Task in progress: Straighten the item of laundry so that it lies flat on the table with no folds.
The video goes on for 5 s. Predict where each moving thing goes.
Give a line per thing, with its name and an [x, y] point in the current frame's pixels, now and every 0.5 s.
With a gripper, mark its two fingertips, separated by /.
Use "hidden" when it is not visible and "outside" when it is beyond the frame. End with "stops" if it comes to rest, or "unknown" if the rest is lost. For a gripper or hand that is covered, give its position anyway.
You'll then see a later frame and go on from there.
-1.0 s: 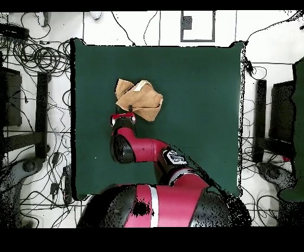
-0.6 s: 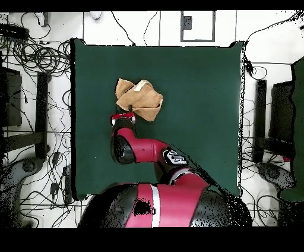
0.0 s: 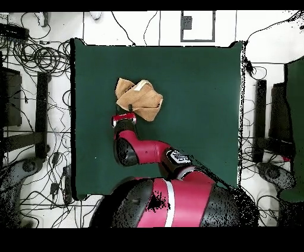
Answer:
gripper: [118, 106]/[127, 105] [117, 106]/[126, 105] [116, 105]/[125, 104] [113, 105]/[122, 104] [108, 101]/[117, 101] [108, 98]/[117, 98] [121, 96]/[130, 98] [121, 97]/[130, 99] [125, 94]/[134, 95] [129, 93]/[138, 94] [126, 92]/[135, 93]

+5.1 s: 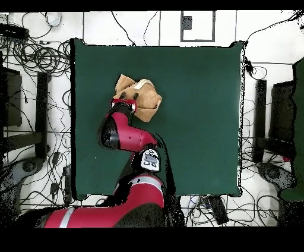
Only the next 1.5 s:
gripper: [125, 92]/[134, 93] [119, 89]/[128, 90] [111, 91]/[120, 91] [105, 98]/[114, 99]

